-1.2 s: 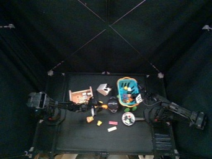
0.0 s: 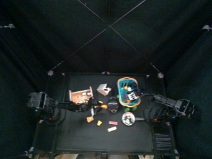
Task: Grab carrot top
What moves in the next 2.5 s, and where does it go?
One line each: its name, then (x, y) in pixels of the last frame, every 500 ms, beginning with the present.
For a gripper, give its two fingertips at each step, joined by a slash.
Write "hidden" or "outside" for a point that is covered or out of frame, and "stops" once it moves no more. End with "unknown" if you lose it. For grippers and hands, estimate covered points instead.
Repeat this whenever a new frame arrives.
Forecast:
right gripper: (125, 94)/(125, 101) (124, 89)/(128, 102) (125, 89)/(129, 101) (126, 90)/(130, 100) (125, 89)/(129, 99) (125, 93)/(128, 101)

